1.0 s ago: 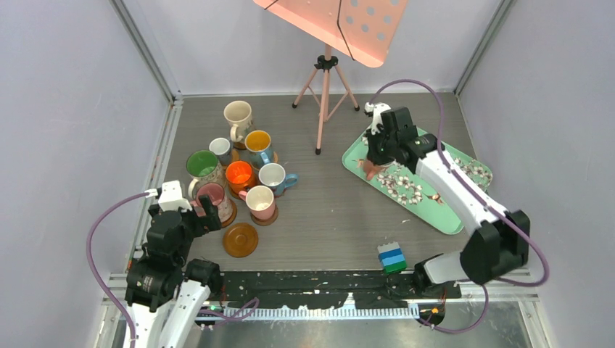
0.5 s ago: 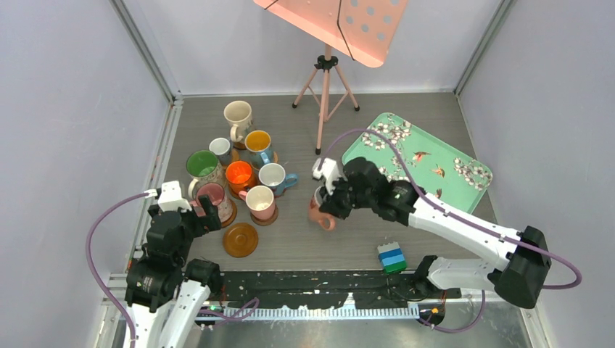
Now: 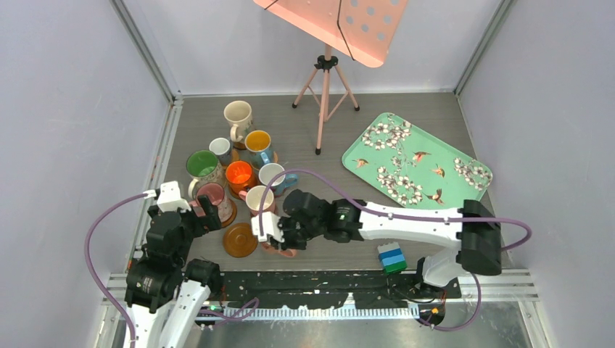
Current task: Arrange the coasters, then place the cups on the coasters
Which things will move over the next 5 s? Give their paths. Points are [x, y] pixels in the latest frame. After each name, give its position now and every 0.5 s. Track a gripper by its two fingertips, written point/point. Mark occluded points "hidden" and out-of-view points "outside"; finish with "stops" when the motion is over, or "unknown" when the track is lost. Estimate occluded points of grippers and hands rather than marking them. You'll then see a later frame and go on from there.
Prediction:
salmon pink mug with white interior: [277, 240] [247, 237] [241, 237] [237, 237] stops
robot's left gripper: [183, 212]/[215, 205] [182, 209]/[213, 200] [174, 195]/[207, 184] [171, 193]/[203, 181] [170, 193]/[203, 181] [171, 193]/[204, 181] [171, 192]/[204, 181] [172, 192]/[204, 181] [179, 190]/[211, 182] [225, 199]/[250, 201] [232, 200]/[255, 205]
robot's right gripper: [276, 245]/[276, 244] [250, 246]/[249, 246] [250, 249]/[250, 248] [245, 246]/[245, 245] [245, 244]/[244, 241] [243, 245]/[242, 243] [241, 244]/[240, 242] [242, 244]/[235, 234] [252, 235]/[247, 219] [293, 226]/[301, 212] [339, 190]/[364, 182]

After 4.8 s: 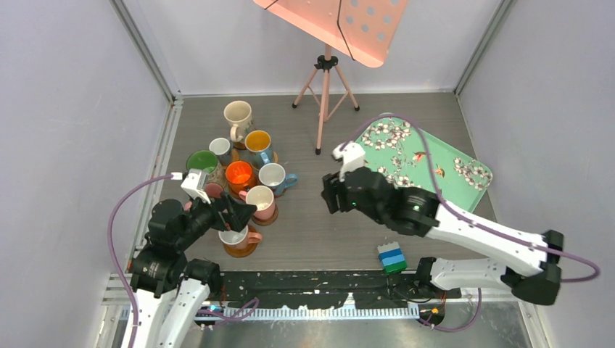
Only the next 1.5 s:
robot's right gripper: [323, 195]/[339, 186] [356, 185]/[386, 182] [365, 188]/[393, 186] [364, 187]/[391, 185]

